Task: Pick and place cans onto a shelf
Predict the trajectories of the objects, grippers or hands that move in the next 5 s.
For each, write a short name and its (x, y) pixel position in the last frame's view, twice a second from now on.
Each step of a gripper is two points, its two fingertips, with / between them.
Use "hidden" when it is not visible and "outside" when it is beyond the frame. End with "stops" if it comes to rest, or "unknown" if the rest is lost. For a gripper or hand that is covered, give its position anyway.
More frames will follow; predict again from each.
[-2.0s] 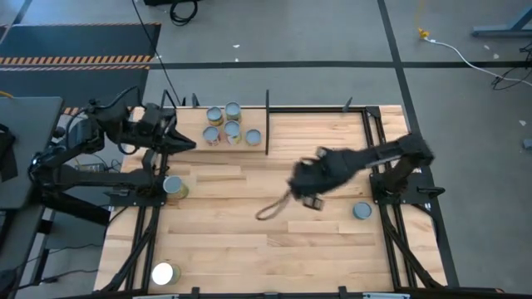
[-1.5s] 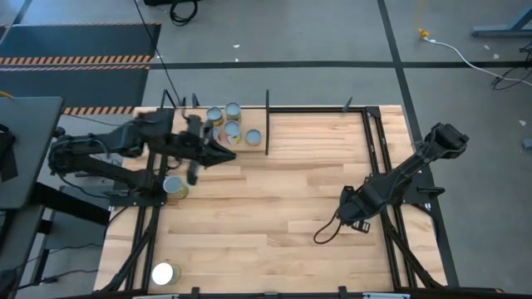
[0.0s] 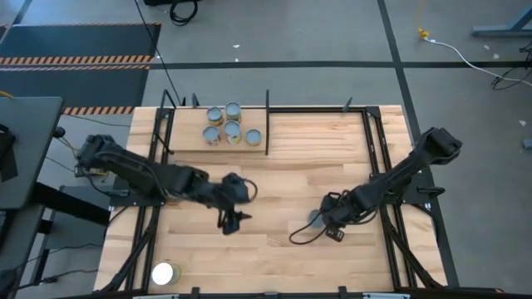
short teal can: (317, 218) (304, 215) (297, 213) (297, 214) (297, 214) (297, 214) (296, 214) (295, 210) (268, 173) (257, 123) (253, 102)
robot's left gripper: (250, 200)/(251, 216) (254, 218)/(255, 234) (281, 216)/(283, 235) (288, 209)/(293, 228) (294, 209)/(298, 228) (295, 208)/(298, 228) (293, 209)/(295, 229) (287, 211)/(290, 228) (274, 177)/(274, 195) (253, 107)/(256, 121) (255, 96)/(257, 109)
robot's right gripper: (334, 221)/(334, 221) (303, 230)/(303, 230) (325, 235)/(325, 235) (326, 233)/(326, 233) (327, 233)/(327, 233) (307, 219)/(307, 219) (298, 220)/(298, 220) (296, 224)/(296, 224) (303, 210)/(303, 210) (299, 204)/(299, 204) (297, 191)/(297, 191)

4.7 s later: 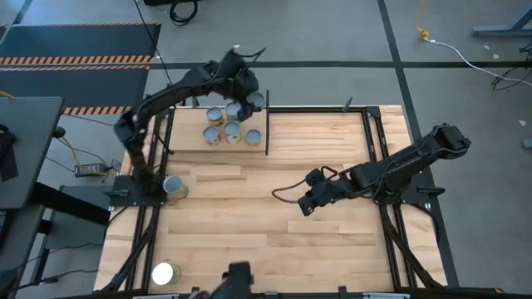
short teal can: (255, 102) (252, 101) (253, 107) (254, 113) stops
robot's left gripper: (258, 97)/(260, 111) (254, 97)/(256, 109) (259, 110)/(260, 122) (257, 109)/(259, 122) (256, 110)/(258, 122) (255, 107)/(257, 123) (254, 97)/(259, 113) (220, 93)/(232, 108) (172, 171)/(181, 188) (169, 185)/(177, 196) (175, 188)/(179, 195)
robot's right gripper: (299, 203)/(299, 203) (296, 182)/(296, 181) (291, 171)/(291, 171) (290, 169)/(291, 168) (290, 168)/(292, 167) (290, 168)/(292, 167) (289, 168)/(291, 167) (284, 164)/(285, 163) (282, 167)/(283, 166) (282, 170)/(284, 168) (283, 172)/(284, 171)

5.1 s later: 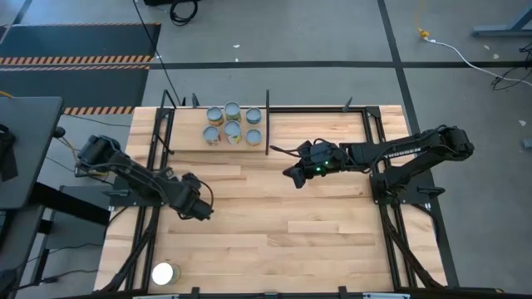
large yellow can: (175, 188) (175, 187) (184, 174) (188, 141) (186, 110) (186, 113) (186, 114) (186, 114) hidden (186, 114) (186, 114)
robot's left gripper: (173, 188)/(177, 195) (171, 188)/(172, 189) (185, 183)/(185, 183) (185, 135)/(185, 135) (184, 113)/(184, 113) (186, 115)/(186, 115) (186, 116)/(186, 117) (184, 111)/(187, 117) (196, 142)/(200, 148) (189, 211)/(193, 217) (184, 283)/(192, 288)
robot's right gripper: (283, 173)/(284, 172) (283, 172)/(284, 171) (283, 173)/(285, 172) (284, 181)/(285, 179) (284, 175)/(286, 174) (284, 175)/(286, 174) (284, 171)/(286, 170) (284, 172)/(286, 170) (284, 167)/(286, 166) (283, 173)/(285, 171) (296, 207)/(296, 204)

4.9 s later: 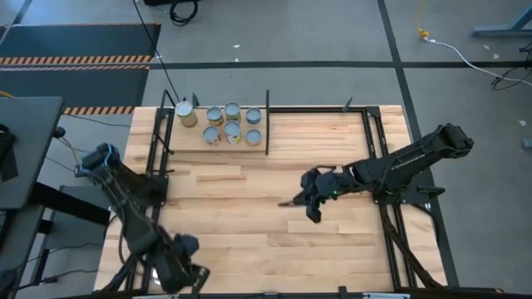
large yellow-green can: (166, 273) hidden (166, 273) (166, 264) (208, 201) (189, 142) (179, 133) stops
robot's left gripper: (186, 277)/(195, 281) (163, 283)/(171, 288) (162, 283)/(170, 289) (161, 271)/(162, 272) (209, 210)/(209, 210) (183, 148)/(183, 148) (177, 139)/(177, 139) (179, 137)/(179, 138) (178, 129)/(179, 136) (174, 117)/(177, 122) (177, 131)/(177, 131)
robot's right gripper: (292, 201)/(293, 198) (307, 218)/(307, 215) (308, 219)/(308, 216) (308, 219)/(309, 215) (304, 213)/(305, 210) (301, 205)/(302, 202) (295, 194)/(296, 192) (288, 188)/(290, 187) (288, 185)/(289, 184) (287, 178)/(289, 177) (286, 179)/(288, 178)

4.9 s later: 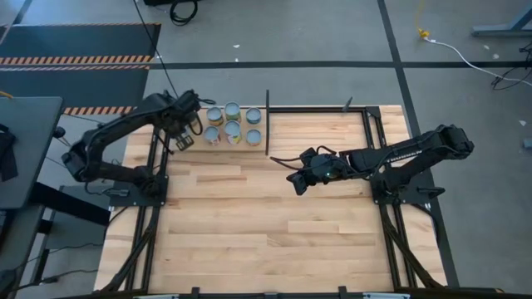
robot's left gripper: (176, 131)/(176, 131) (183, 128)/(183, 128) (184, 127)/(184, 127) (208, 120)/(208, 120) (213, 121)/(215, 132) (213, 117)/(214, 131) (214, 115)/(212, 127) (214, 114)/(213, 127) (213, 115)/(212, 127) (213, 119)/(212, 130) (207, 119)/(208, 128)
robot's right gripper: (286, 179)/(288, 178) (286, 183)/(288, 181) (286, 183)/(288, 182) (286, 181)/(288, 180) (286, 181)/(287, 180) (285, 182)/(286, 181) (284, 171)/(286, 169) (284, 168)/(286, 166) stops

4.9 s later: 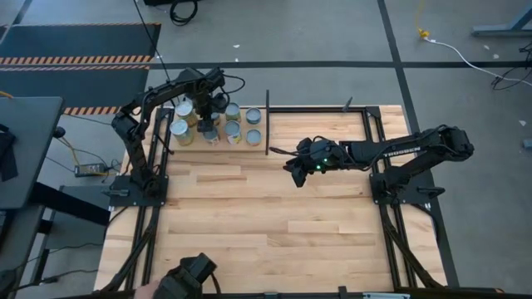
robot's left gripper: (209, 119)/(209, 129) (207, 119)/(207, 127) (208, 118)/(209, 127) (234, 120)/(237, 127) (220, 144)/(220, 144) (193, 150)/(193, 151) (192, 154)/(192, 156) (204, 159)/(204, 161) (192, 162)/(191, 164) (194, 163)/(193, 165) (205, 160)/(205, 162)
robot's right gripper: (283, 167)/(286, 163) (283, 168)/(286, 164) (282, 159)/(285, 155) (298, 127)/(299, 122) (333, 140)/(333, 140) (341, 137)/(341, 136) (347, 137)/(347, 136) (348, 144)/(348, 143) (352, 138)/(352, 137) (373, 143)/(372, 142) (335, 166)/(335, 165)

